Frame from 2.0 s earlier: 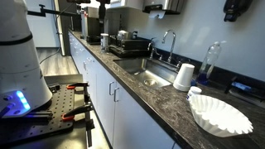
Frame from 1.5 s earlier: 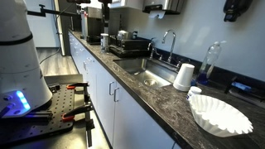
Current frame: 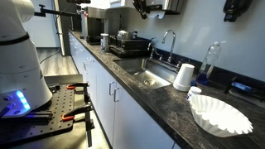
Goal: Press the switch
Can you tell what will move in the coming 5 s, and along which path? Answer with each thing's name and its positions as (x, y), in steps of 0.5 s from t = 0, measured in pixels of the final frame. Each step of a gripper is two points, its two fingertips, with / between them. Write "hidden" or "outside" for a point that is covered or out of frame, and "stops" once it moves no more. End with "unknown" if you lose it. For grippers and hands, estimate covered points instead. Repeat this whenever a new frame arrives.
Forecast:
gripper: (146, 17)/(145, 17) (161, 9)/(161, 9) (161, 9)/(161, 9) outside outside outside outside outside (212, 3)/(212, 3) (216, 12)/(216, 12) (223, 13)/(223, 13)

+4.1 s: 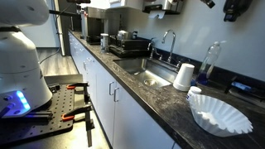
gripper: (212, 5)/(212, 5) (219, 13)/(219, 13) (222, 13)/(222, 13) (222, 14)/(222, 14) (227, 14)/(227, 14) (228, 17)/(228, 17) (227, 16)/(227, 16) (226, 21)/(226, 21) (228, 22)/(228, 22) stops

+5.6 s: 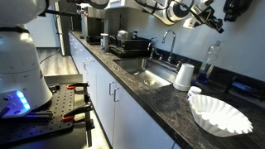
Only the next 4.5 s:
gripper: (221, 31)/(221, 31) (208, 29)/(208, 29) (197, 31)/(197, 31) (188, 32)/(187, 32) (182, 32)/(182, 32) (182, 33)/(182, 33) (184, 39)/(183, 39) (175, 45)/(175, 45) (159, 51)/(159, 51) (152, 52)/(152, 51)

